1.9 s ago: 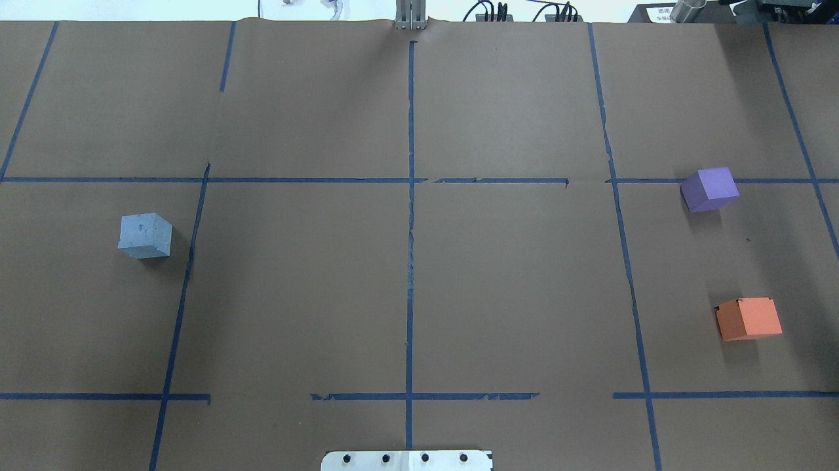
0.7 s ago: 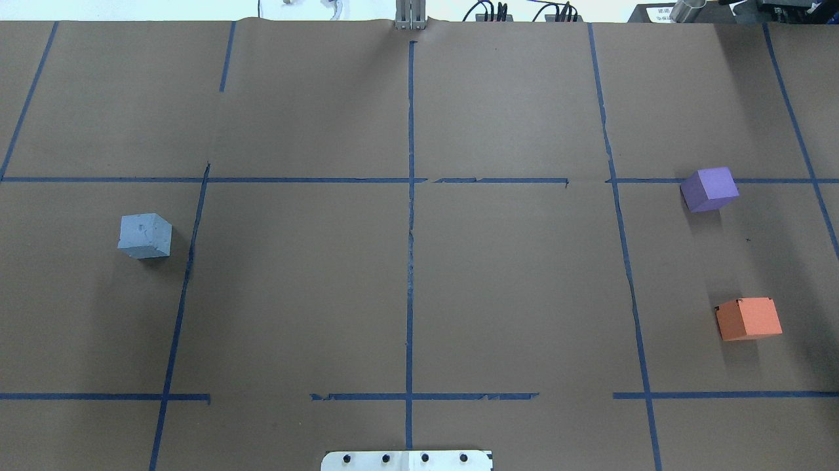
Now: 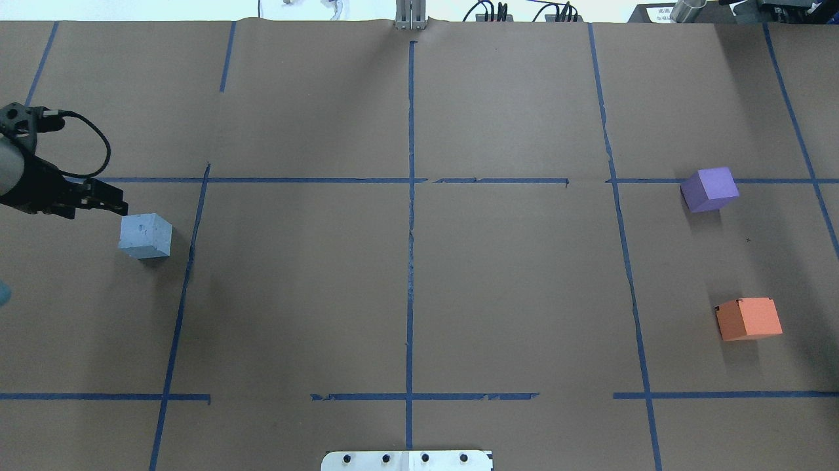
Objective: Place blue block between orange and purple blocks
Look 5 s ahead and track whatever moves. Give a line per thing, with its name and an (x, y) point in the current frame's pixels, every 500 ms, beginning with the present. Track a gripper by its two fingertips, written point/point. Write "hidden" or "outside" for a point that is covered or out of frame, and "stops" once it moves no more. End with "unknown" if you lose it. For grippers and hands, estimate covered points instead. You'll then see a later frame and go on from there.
light blue block: (145, 235) (145, 235) (149, 234) (153, 232) (261, 215) (355, 230) (404, 246) stops
robot's left gripper: (78, 212)/(127, 209) (121, 226)/(168, 224) (133, 234)/(178, 234) (152, 230)/(180, 230) (252, 209)/(279, 210) (370, 228)/(396, 228) (387, 246)/(421, 246) (358, 213)/(408, 214) (225, 162)/(280, 170) (31, 128)/(89, 142) outside
robot's right gripper: outside outside outside outside outside outside outside outside outside (777, 138)/(825, 130) (602, 152)/(655, 151)

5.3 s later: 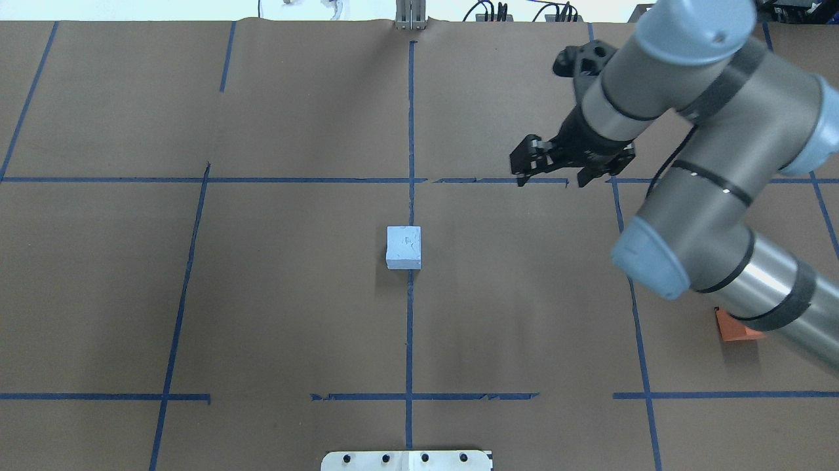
light blue block: (404, 247) (404, 247) (404, 247) (404, 247) (414, 240) (439, 223) (528, 226) (639, 236) (724, 247) (732, 259) (732, 259)
robot's right gripper: (517, 182)/(572, 183) (410, 212)/(464, 214) (382, 229)/(433, 230) (377, 242)/(425, 244) (384, 249)/(424, 249) (411, 228)/(439, 229) (532, 203)/(561, 201) (655, 219)/(683, 214) (710, 253)/(737, 248) (710, 253)/(756, 245) (788, 216)/(835, 207)

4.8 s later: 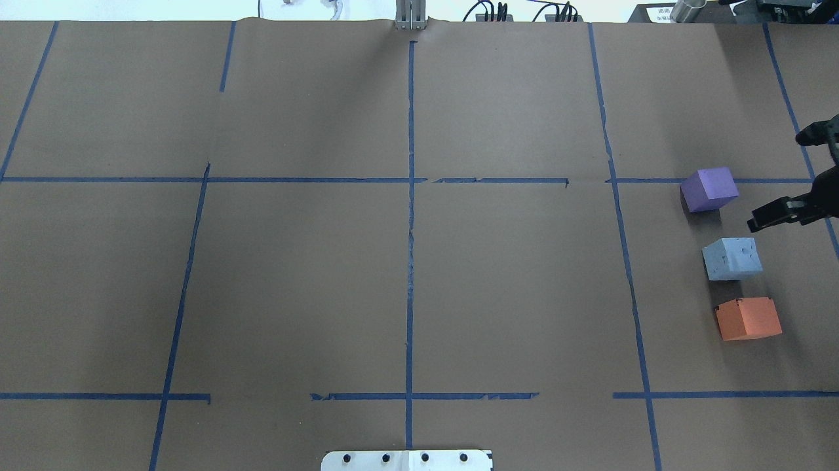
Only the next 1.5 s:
robot's right gripper: (751, 227)/(798, 220) outside outside outside

